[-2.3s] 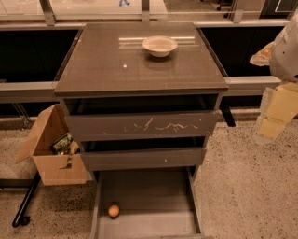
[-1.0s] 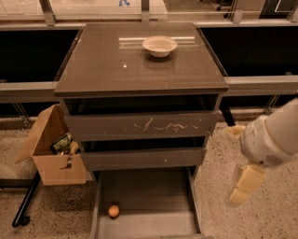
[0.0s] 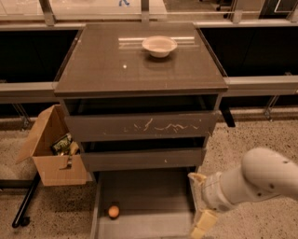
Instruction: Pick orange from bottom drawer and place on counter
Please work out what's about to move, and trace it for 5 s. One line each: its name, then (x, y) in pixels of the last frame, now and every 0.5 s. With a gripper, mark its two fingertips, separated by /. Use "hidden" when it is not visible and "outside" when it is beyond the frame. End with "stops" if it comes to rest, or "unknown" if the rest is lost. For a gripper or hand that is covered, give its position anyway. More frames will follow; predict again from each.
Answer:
robot gripper with yellow fingers: (188, 175)/(191, 237) (171, 185)/(173, 237) (158, 190)/(159, 237) (151, 191)/(152, 237) (148, 190)/(150, 237) (147, 191)/(150, 233) (143, 191)/(145, 231) (136, 193)/(138, 232) (129, 194)/(131, 232) (123, 193)/(124, 230) (118, 194)/(119, 232)

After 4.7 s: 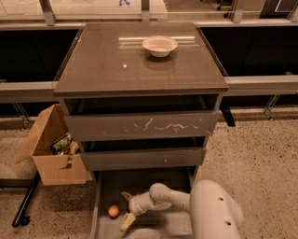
orange: (114, 211) (114, 212) (114, 214) (116, 213) (123, 209) (132, 205) (135, 204) (131, 197) (127, 189) (124, 182) (123, 177)
robot gripper with yellow fingers: (122, 193)/(122, 230) (117, 197)/(117, 229) (112, 206)/(111, 222) (115, 205)/(113, 221) (121, 202)/(120, 217) (129, 197)/(128, 213) (132, 196)/(130, 212) (128, 190)/(127, 206) (123, 181)/(123, 198) (120, 173)/(121, 192) (119, 168)/(119, 187)

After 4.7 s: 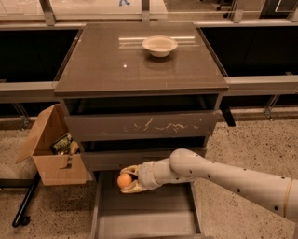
orange: (124, 181) (123, 175) (119, 162) (117, 141) (118, 126) (119, 104) (122, 65) (132, 56) (138, 59) (142, 65) (143, 66)
robot gripper with yellow fingers: (120, 172)/(121, 191) (118, 166)/(118, 185) (115, 153)/(115, 173) (113, 132)/(113, 153) (113, 116)/(112, 138) (116, 94)/(112, 116) (122, 55)/(113, 74) (133, 48)/(123, 63) (140, 53)/(128, 65) (144, 59)/(133, 70) (146, 61)/(135, 71)

